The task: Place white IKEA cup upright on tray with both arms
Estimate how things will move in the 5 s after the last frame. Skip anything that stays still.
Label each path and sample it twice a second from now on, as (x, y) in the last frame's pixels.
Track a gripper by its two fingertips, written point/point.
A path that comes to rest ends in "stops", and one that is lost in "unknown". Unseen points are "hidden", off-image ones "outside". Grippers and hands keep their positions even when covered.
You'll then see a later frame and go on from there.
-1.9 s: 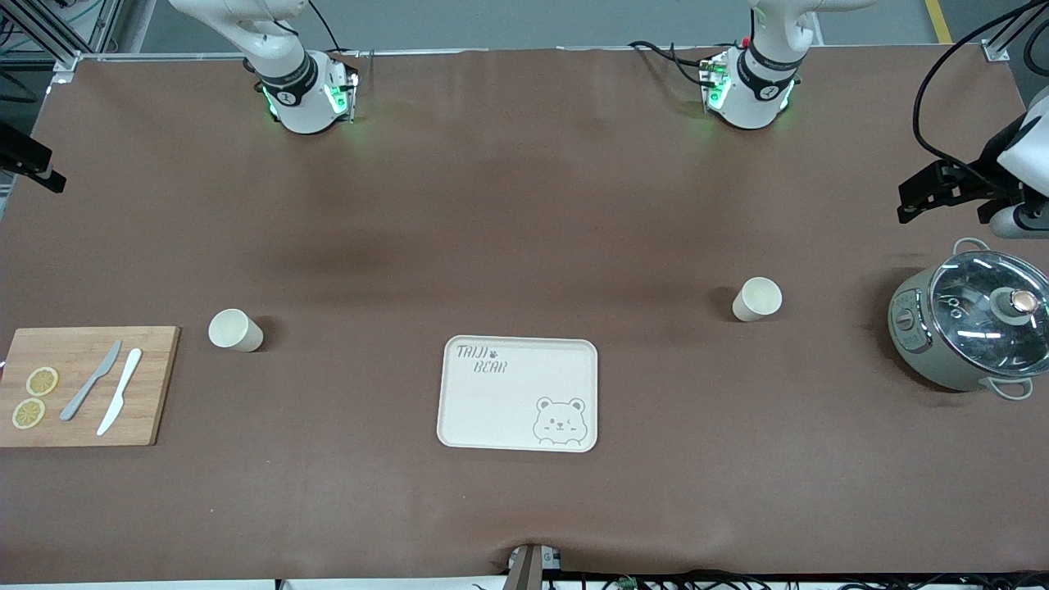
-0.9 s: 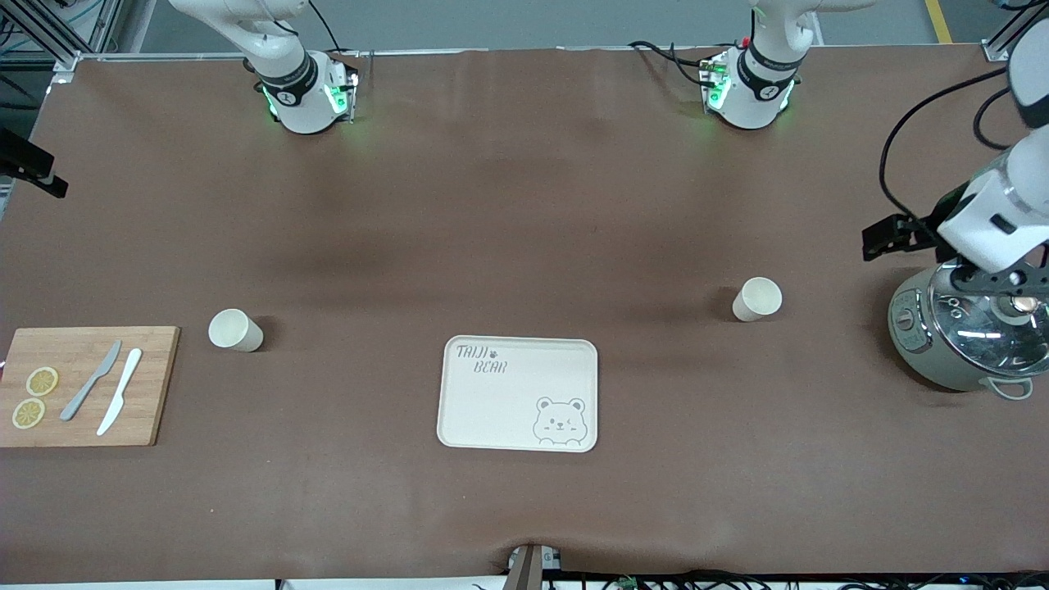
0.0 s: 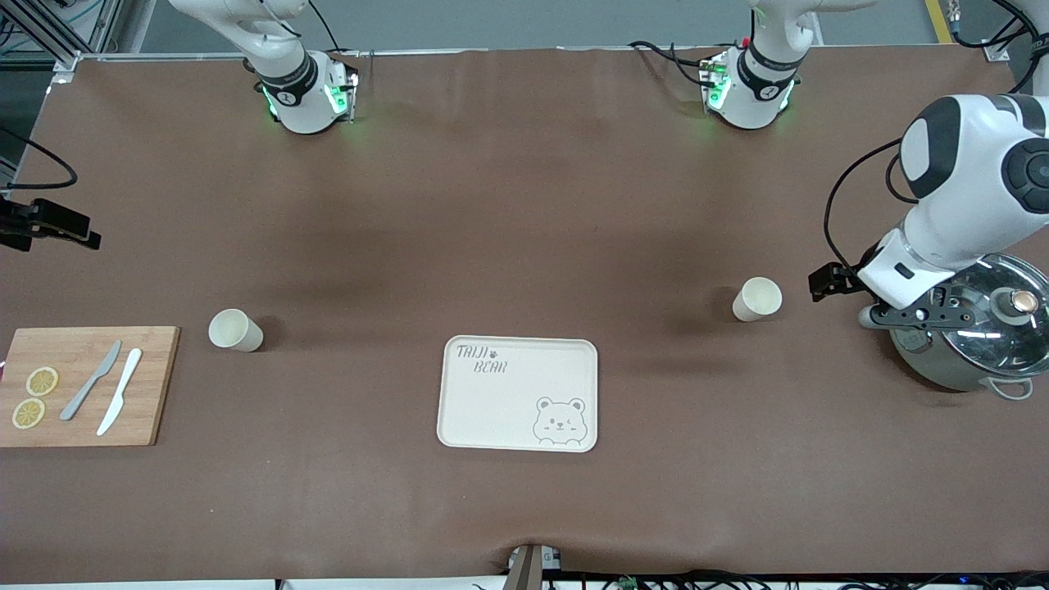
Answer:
white cup: (236, 331) (236, 331) (236, 331) (236, 331) (236, 331) (237, 329) (241, 325) (234, 323) (217, 326) (228, 330) (268, 335)
white cup: (757, 300) (757, 300) (757, 300) (757, 300) (757, 300) (757, 299) (756, 298) (749, 294) (750, 295) (699, 328) (649, 354)
robot's left gripper: (817, 298)/(873, 300) (797, 299)/(849, 302) (784, 285)/(832, 287) (784, 280)/(819, 281) (778, 286)/(812, 288) (769, 297)/(801, 299) (760, 296)/(785, 298) (762, 295)/(766, 296) (767, 293)/(769, 294) (712, 328)/(714, 328) (663, 359)/(664, 358)
robot's right gripper: (32, 245)/(97, 243) (57, 261)/(116, 260) (102, 277)/(154, 277) (132, 315)/(180, 316) (173, 322)/(211, 324) (197, 323)/(223, 325) (219, 320)/(224, 321) (215, 318)/(216, 318) (196, 320)/(197, 320) (192, 323)/(193, 323) (243, 328)/(245, 328)

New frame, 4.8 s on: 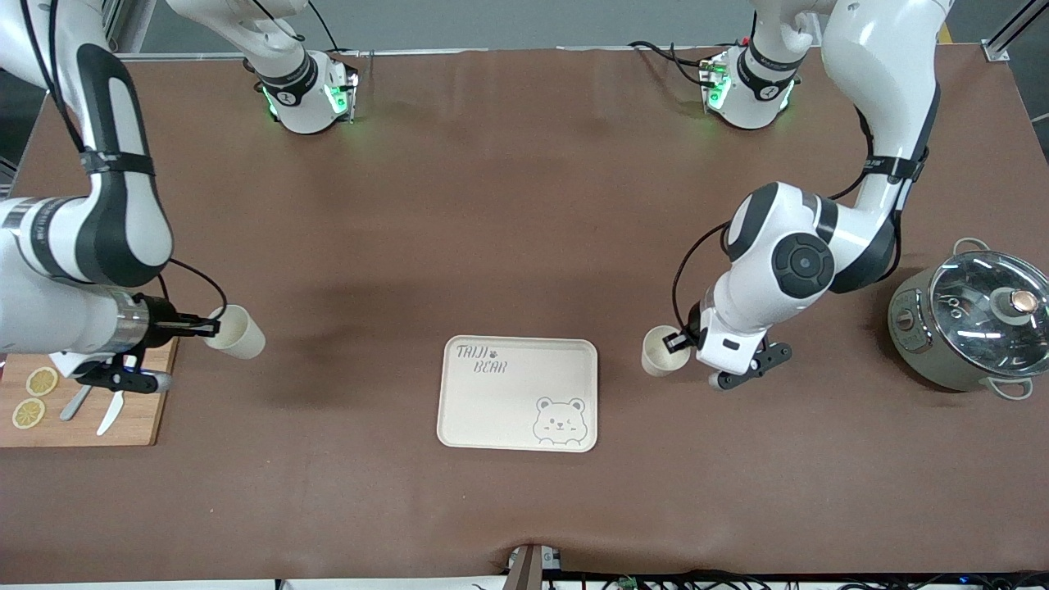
white cup: (236, 333) (310, 337) (384, 342) (435, 351) (461, 352) stops
white cup: (665, 351) (626, 358) (587, 364) (577, 365) stops
robot's left gripper: (679, 345)/(681, 344) (631, 362)/(632, 361) (595, 359)/(596, 358) (586, 357)/(588, 355) (579, 374)/(595, 353) (606, 405)/(631, 365) (702, 411)/(728, 367) (799, 404)/(826, 359) (852, 363)/(886, 320) (937, 319)/(978, 276) (999, 266)/outside
robot's right gripper: (215, 326)/(216, 326) (289, 323)/(290, 323) (369, 328)/(370, 328) (424, 344)/(424, 345) (451, 339)/(452, 339) (454, 345)/(456, 346) (438, 344)/(465, 359) (389, 335)/(430, 355) (313, 325)/(358, 345) (180, 289)/(236, 301) (47, 278)/(107, 284)

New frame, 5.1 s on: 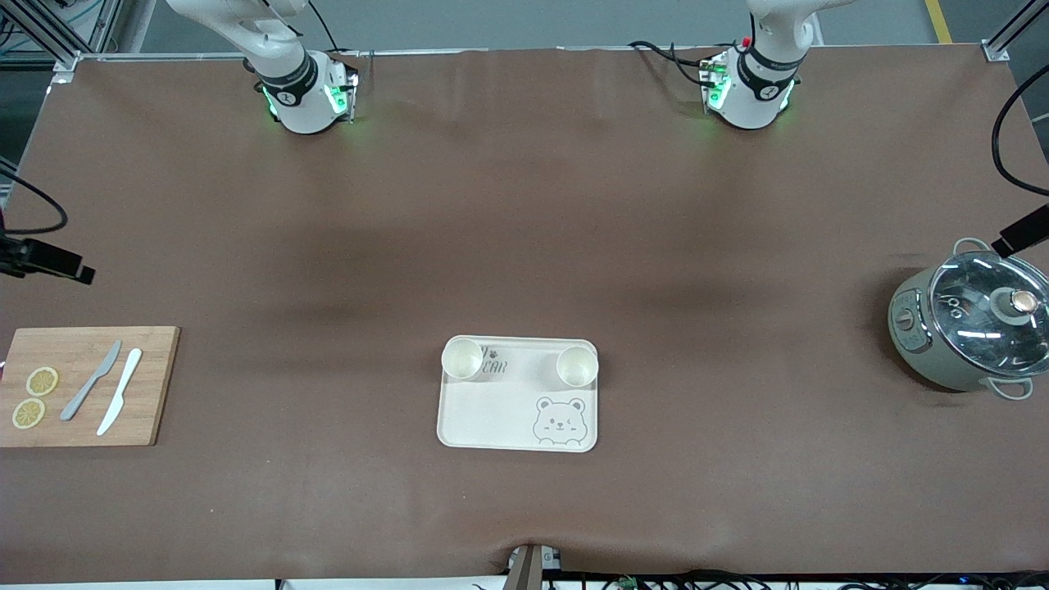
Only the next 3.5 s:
robot's left gripper: (1001, 251)/outside (1013, 228)/outside (973, 202)/outside (930, 167)/(1006, 161) (920, 175)/(993, 171) (917, 178)/(991, 175) (913, 186)/(985, 182) (926, 183)/(1000, 179)
robot's right gripper: (29, 272)/(91, 278) (9, 218)/(71, 222) (2, 209)/(67, 213) outside/(64, 213) (4, 207)/(72, 209) stops

